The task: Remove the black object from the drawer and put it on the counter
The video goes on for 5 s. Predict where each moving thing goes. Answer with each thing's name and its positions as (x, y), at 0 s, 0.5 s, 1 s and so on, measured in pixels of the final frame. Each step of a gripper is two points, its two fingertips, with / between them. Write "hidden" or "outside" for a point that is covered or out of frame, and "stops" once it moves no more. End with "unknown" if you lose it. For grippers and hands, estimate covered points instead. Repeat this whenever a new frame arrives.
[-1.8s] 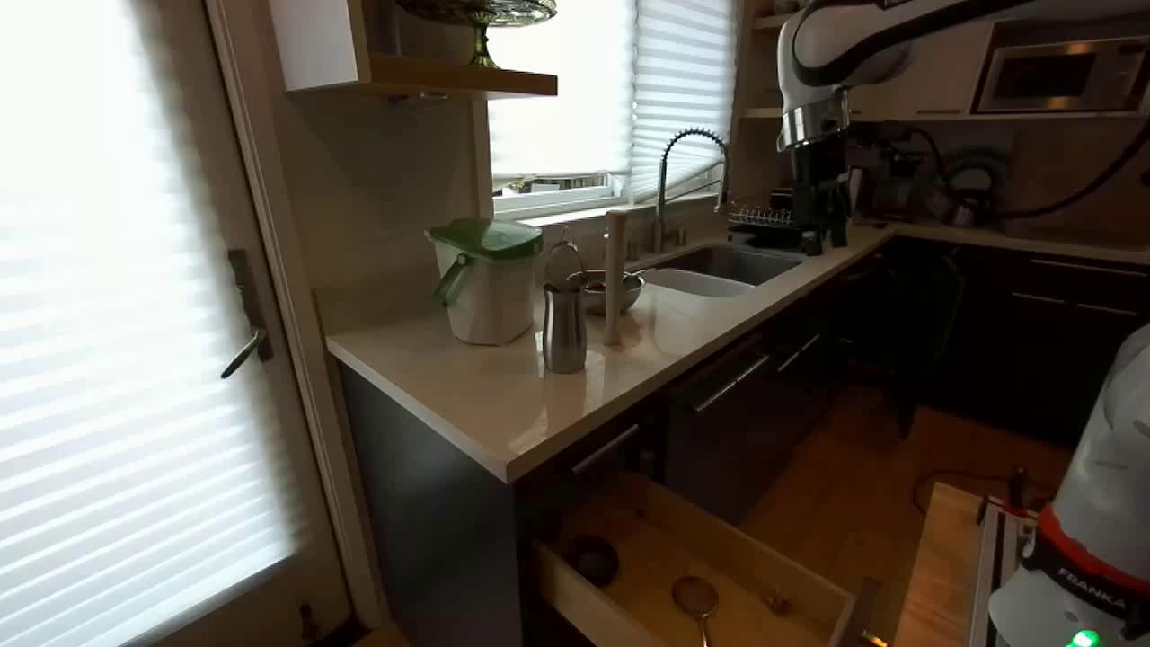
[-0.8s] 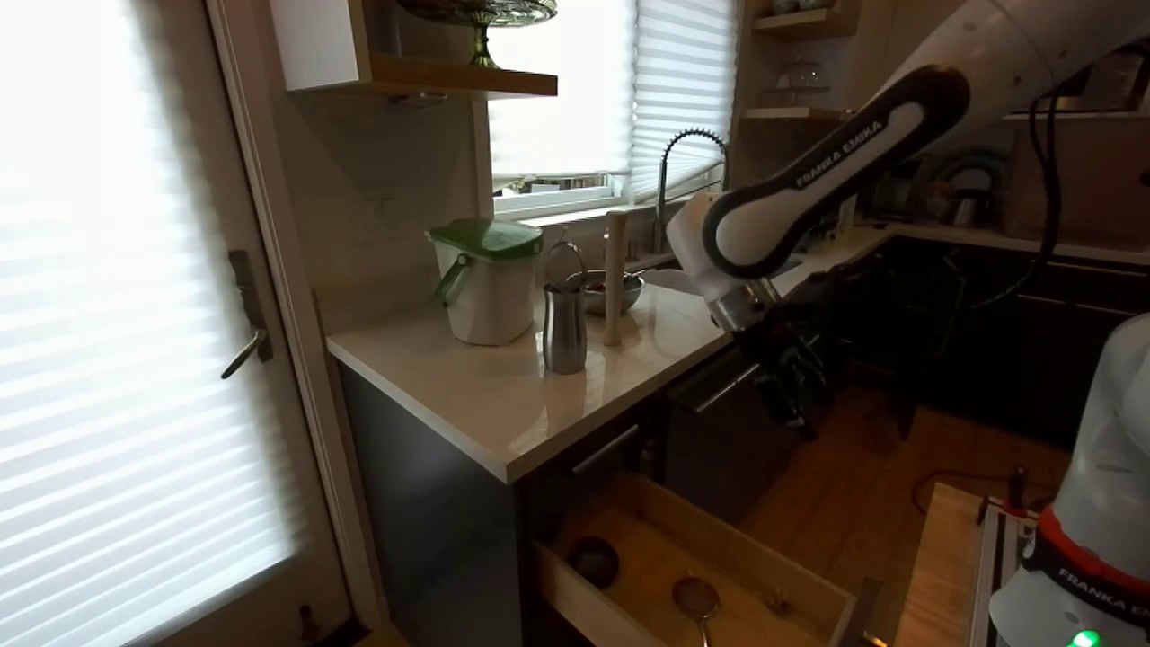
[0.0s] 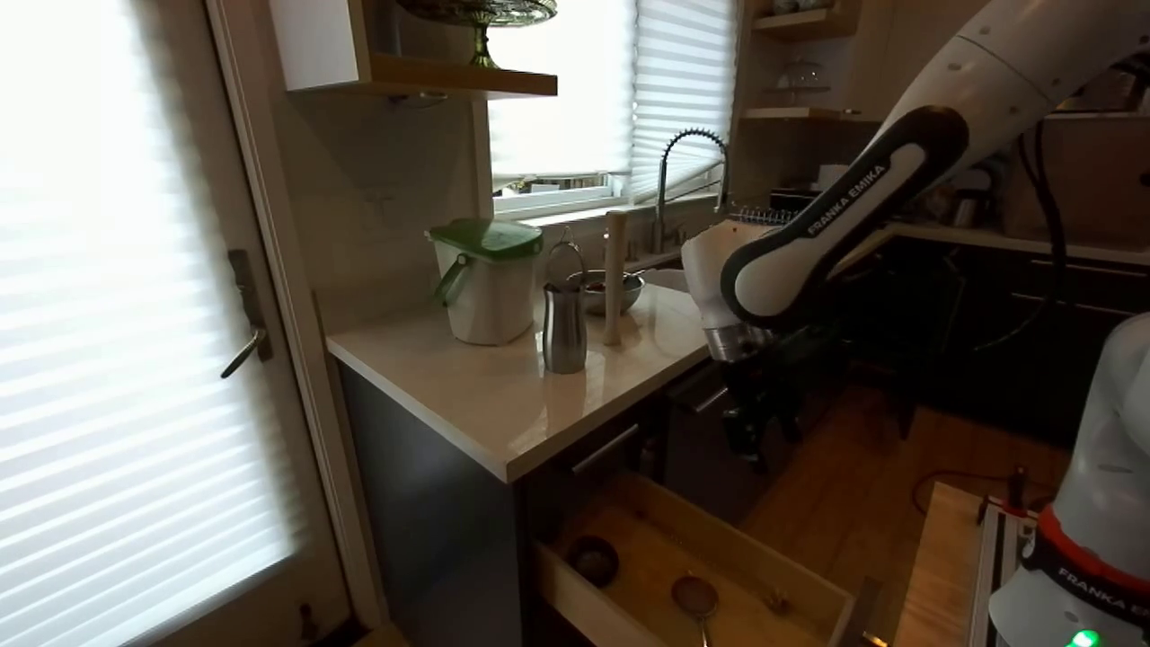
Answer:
gripper: (794, 439)/(766, 470) (731, 469)/(692, 495) (727, 525)/(685, 550) (720, 578)/(679, 606) (688, 571)/(637, 576) (659, 589)/(609, 574) (662, 590)/(614, 569) (647, 570)/(604, 549) (634, 568)/(602, 553) (617, 575)/(607, 570) (613, 573)/(608, 570)

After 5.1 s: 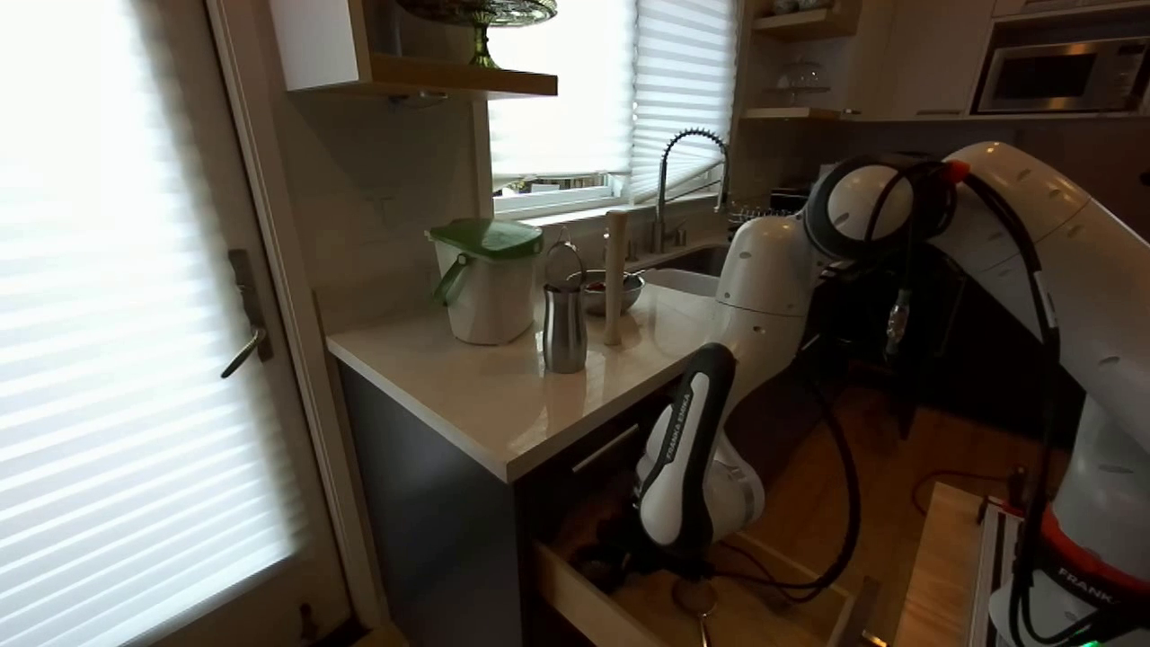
black sink strainer: (597, 568) (648, 571) (641, 540) (616, 485) (603, 421) (598, 372) (606, 350) (615, 329) (598, 352) (585, 356) (582, 349)
gripper: (619, 578)/(613, 575) (679, 579)/(672, 577) (681, 548)/(675, 547) (614, 480)/(609, 479) (612, 400)/(608, 397) (597, 393)/(593, 390) (595, 380)/(590, 377) (647, 327)/(641, 324) (626, 368)/(620, 365) (613, 358)/(607, 356) (613, 359)/(607, 356)

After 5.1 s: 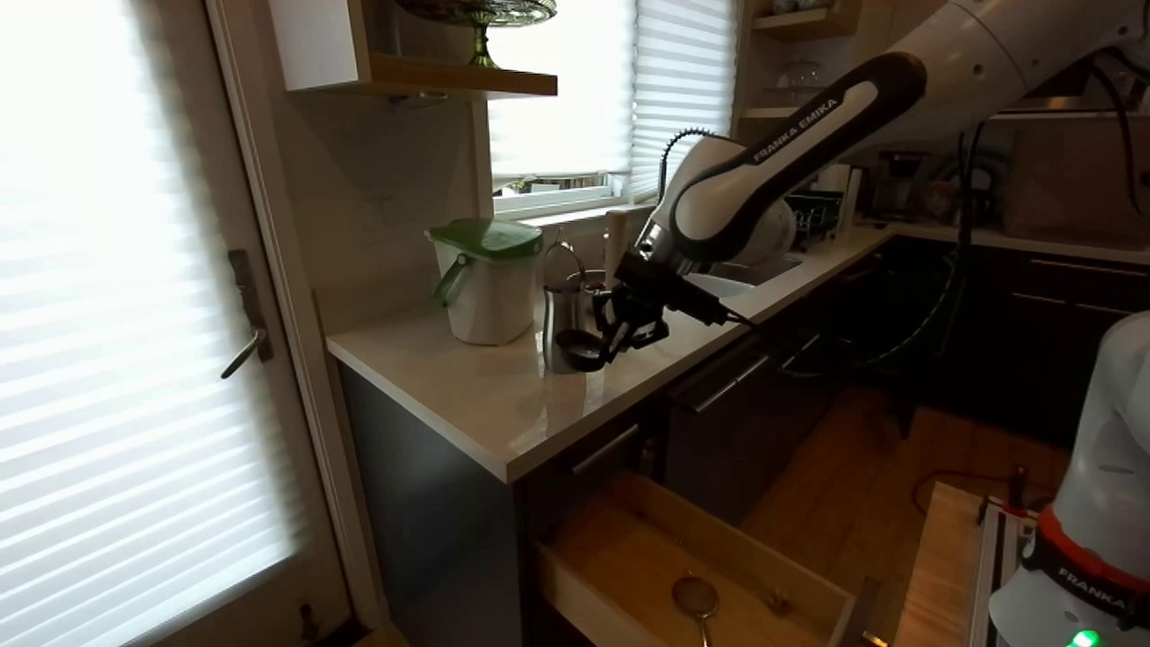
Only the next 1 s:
black sink strainer: (580, 350) (557, 359) (535, 374)
gripper: (609, 360)/(603, 357) (588, 364)/(582, 362) (563, 382)/(557, 380)

